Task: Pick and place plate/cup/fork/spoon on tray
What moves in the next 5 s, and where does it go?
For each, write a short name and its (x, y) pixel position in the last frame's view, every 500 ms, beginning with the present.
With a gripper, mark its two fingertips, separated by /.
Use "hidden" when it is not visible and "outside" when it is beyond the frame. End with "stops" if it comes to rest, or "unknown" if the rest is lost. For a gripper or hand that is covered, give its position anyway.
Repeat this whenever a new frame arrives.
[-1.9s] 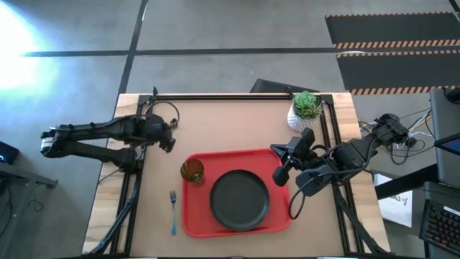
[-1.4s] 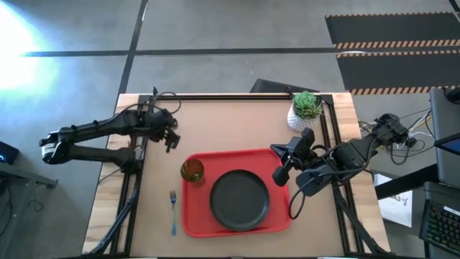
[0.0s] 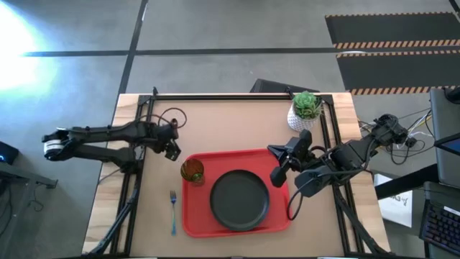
metal spoon: (170, 136) (170, 136) (172, 136) (172, 136) (172, 136) (175, 137) (183, 126) (199, 120) (217, 117) (233, 118) (244, 123)
robot's left gripper: (165, 146)/(174, 152) (167, 137)/(177, 141) (173, 136)/(182, 140) (171, 130)/(181, 133) (170, 135)/(180, 138) (175, 138)/(176, 138) (182, 128)/(182, 128) (198, 108)/(198, 108) (217, 111)/(217, 111) (231, 116)/(231, 116) (245, 123)/(245, 123)

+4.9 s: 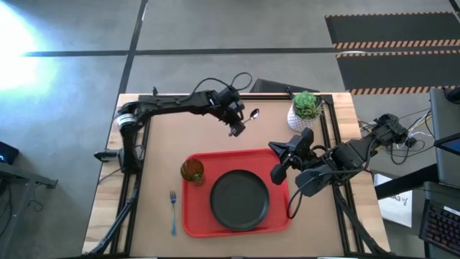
robot's left gripper: (243, 122)/(243, 122) (249, 124)/(249, 124) (249, 124)/(249, 125) (249, 125)/(249, 125) (232, 113)/(232, 114) (169, 97)/(169, 97) (130, 97)/(131, 97) (122, 101)/(123, 102) stops
robot's right gripper: (271, 144)/(271, 144) (270, 145)/(270, 145) (270, 145)/(270, 145) (269, 145)/(269, 145) (262, 149)/(262, 149) (241, 130)/(241, 130) (226, 125)/(230, 123) (239, 126)/(245, 124) (238, 135)/(243, 134) (229, 125)/(235, 125) (232, 129)/(238, 130)

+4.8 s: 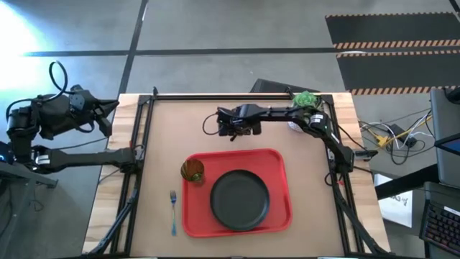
metal spoon: (241, 127) (242, 127) (242, 128) (243, 129) (242, 128) (242, 127) (243, 125) (250, 127) (260, 135) hidden hidden
robot's right gripper: (231, 130)/(237, 130) (231, 126)/(237, 127) (234, 133)/(239, 133) (236, 137)/(242, 137) (234, 128)/(240, 128) (237, 130)/(240, 130) (240, 133)/(240, 133) (247, 120)/(247, 120) (261, 155)/(261, 155) (276, 191)/(276, 191) (275, 202)/(275, 202)

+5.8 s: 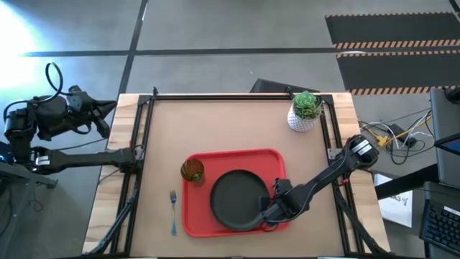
metal spoon: hidden hidden hidden hidden (277, 203) (277, 203) (275, 202) (272, 201) (274, 189) (278, 176) (279, 172)
red tray: (236, 193) (236, 193) (236, 193) (236, 193) (236, 193) (236, 193) (235, 193) (231, 193) (233, 185) (237, 176) (239, 170)
black plate: (239, 200) (239, 200) (239, 200) (239, 200) (239, 200) (239, 200) (238, 200) (235, 200) (237, 190) (242, 179) (244, 175)
green glass cup: (193, 172) (193, 172) (193, 172) (193, 172) (193, 172) (193, 172) (191, 172) (188, 173) (190, 166) (194, 157) (196, 154)
robot's right gripper: (277, 207)/(277, 207) (273, 209)/(273, 209) (273, 210)/(274, 210) (273, 211)/(277, 211) (273, 192)/(277, 192) (259, 165)/(260, 165) (247, 155)/(247, 155) (239, 158)/(239, 158) (239, 149)/(240, 149) (242, 138)/(243, 138) (238, 123)/(238, 123)

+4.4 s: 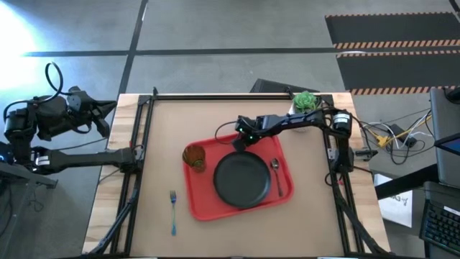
robot's left gripper: (119, 103)/(119, 103) (119, 103)/(119, 103) (129, 120)/(129, 120) (154, 147)/(154, 147) (164, 160)/(165, 160) (169, 191)/(169, 191) (174, 203)/(175, 204) (164, 216)/(170, 219) (172, 215)/(179, 217) (171, 215)/(178, 217) (173, 216)/(173, 216)
robot's right gripper: (242, 139)/(242, 139) (240, 128)/(240, 128) (221, 113)/(221, 113) (234, 121)/(234, 121) (259, 106)/(259, 105) (273, 99)/(273, 98) (266, 109)/(266, 109) (268, 112)/(268, 111) (268, 112)/(268, 112) (268, 114)/(268, 114) (268, 116)/(268, 116)

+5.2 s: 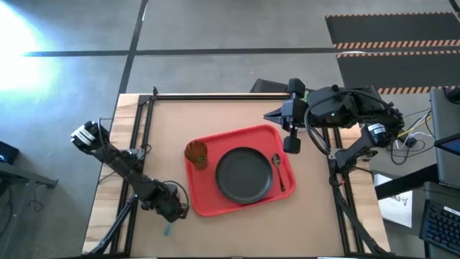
blue fork: (172, 214) (182, 205) (186, 203) (188, 205) (195, 201) (204, 195) (212, 189) (210, 188) (209, 187) (213, 188) (216, 185)
robot's left gripper: (175, 215)/(175, 215) (187, 203)/(187, 203) (188, 205)/(188, 205) (187, 206)/(187, 206) (200, 202)/(200, 202) (210, 203)/(210, 203) (214, 190)/(214, 190) (212, 188)/(212, 188) (211, 189)/(211, 189) (217, 190)/(217, 190) (219, 184)/(219, 184)
robot's right gripper: (268, 116)/(268, 116) (270, 116)/(270, 115) (267, 146)/(267, 145) (255, 170)/(255, 169) (249, 167)/(249, 167) stops

